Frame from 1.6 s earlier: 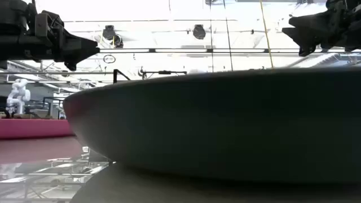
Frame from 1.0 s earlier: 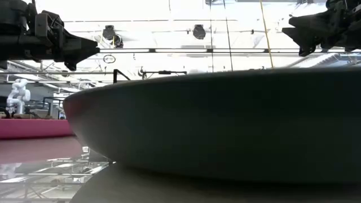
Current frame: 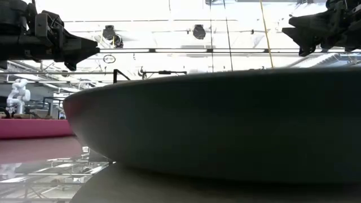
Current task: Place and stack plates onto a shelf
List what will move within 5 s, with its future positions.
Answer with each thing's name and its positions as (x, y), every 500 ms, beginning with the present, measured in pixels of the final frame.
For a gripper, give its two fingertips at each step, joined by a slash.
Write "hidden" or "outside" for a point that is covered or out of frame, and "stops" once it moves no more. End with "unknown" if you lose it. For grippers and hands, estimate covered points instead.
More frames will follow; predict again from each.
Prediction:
right gripper: (289, 21)/(281, 30) (289, 21)/(281, 30) (289, 21)/(281, 30) (286, 15)/(279, 24) (283, 8)/(276, 17) (280, 1)/(274, 10) (282, 44)/(276, 48) (289, 86)/(282, 86) (299, 107)/(291, 106) (297, 110)/(289, 109) (295, 114)/(288, 112)

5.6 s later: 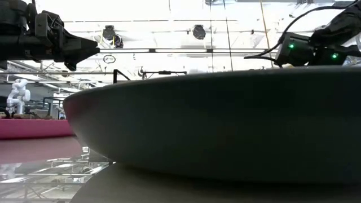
mauve plate: hidden hidden hidden (279, 71) (253, 73) (227, 75) (212, 77) stops
left gripper: (98, 43)/(100, 50) (98, 43)/(100, 50) (98, 43)/(100, 50) (98, 43)/(100, 50) (98, 43)/(100, 50) (98, 43)/(100, 50) (98, 43)/(100, 50) (98, 43)/(100, 50) (98, 43)/(100, 50) (95, 30)/(98, 39) (95, 20)/(98, 29)
right gripper: (302, 122)/(295, 120) (300, 123)/(296, 123) (288, 97)/(286, 96) (272, 71)/(270, 69) (247, 71)/(245, 70) (222, 72)/(220, 71) (206, 73)/(205, 72) outside outside (246, 0)/(244, 0) outside

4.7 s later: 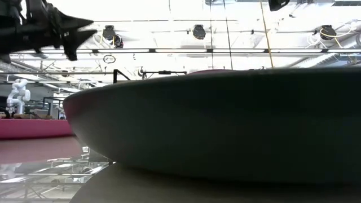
dark grey plate: hidden hidden hidden hidden hidden hidden hidden hidden (123, 43) (180, 27) (207, 49)
left gripper: (94, 21)/(97, 31) (96, 20)/(98, 28) (74, 67)/(75, 68) (61, 104)/(63, 102) (70, 113)/(72, 111) (78, 125)/(80, 122) (80, 127)/(82, 125) (89, 86)/(91, 86) (125, 30)/(127, 32) (176, 20)/(179, 21) (198, 50)/(200, 48)

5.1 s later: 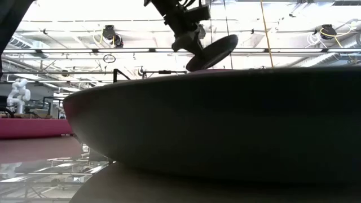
dark grey plate: (212, 54) (215, 59) (215, 64) (212, 70) (210, 74) stops
left gripper: (202, 56)/(205, 54) (203, 56)/(206, 54) (204, 56)/(206, 54) outside outside outside outside outside outside (125, 0)/(125, 0) (125, 0)/(125, 0)
right gripper: outside outside outside outside outside outside outside (306, 82)/(297, 80) (332, 118)/(314, 114) (328, 116)/(311, 112) (325, 122)/(312, 118)

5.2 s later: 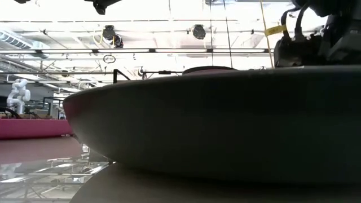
peach plate: hidden hidden (285, 75) (232, 10) (221, 34) (210, 59) (212, 73) stops
left gripper: (125, 0)/(125, 0) (125, 0)/(125, 0) (125, 0)/(125, 0) (125, 0)/(125, 0) (126, 0)/(125, 0) (127, 0)/(126, 0) (129, 2)/(129, 3) (131, 23)/(131, 29) (102, 82)/(104, 80) (80, 108)/(86, 105) (71, 121)/(79, 118)
right gripper: (324, 125)/(312, 122) (320, 126)/(315, 124) (289, 60)/(288, 58) (235, 0)/(233, 0) (221, 25)/(219, 24) (208, 50)/(206, 49) (210, 48)/(208, 47) (217, 6)/(217, 9) (223, 1)/(222, 3) (222, 6)/(222, 11) (221, 10)/(222, 16)

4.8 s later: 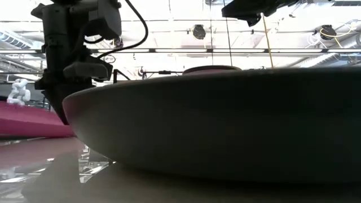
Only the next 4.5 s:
bright pink plate: (30, 121) (30, 129) (30, 129) (30, 129) (30, 129) (30, 129) (54, 98) (104, 83) (160, 73) (217, 62)
left gripper: (67, 125)/(74, 121) (78, 117)/(85, 114) (82, 114)/(89, 112) (73, 121)/(82, 118) (86, 113)/(92, 111) (72, 129)/(77, 125) (67, 86)/(70, 84) (105, 73)/(107, 71) (153, 68)/(155, 66) (201, 63)/(204, 60)
right gripper: (221, 10)/(222, 16) (221, 10)/(222, 16) (221, 10)/(222, 16) (223, 28)/(225, 33) (222, 25)/(224, 30) (222, 25)/(223, 30) (222, 22)/(224, 26) outside outside outside

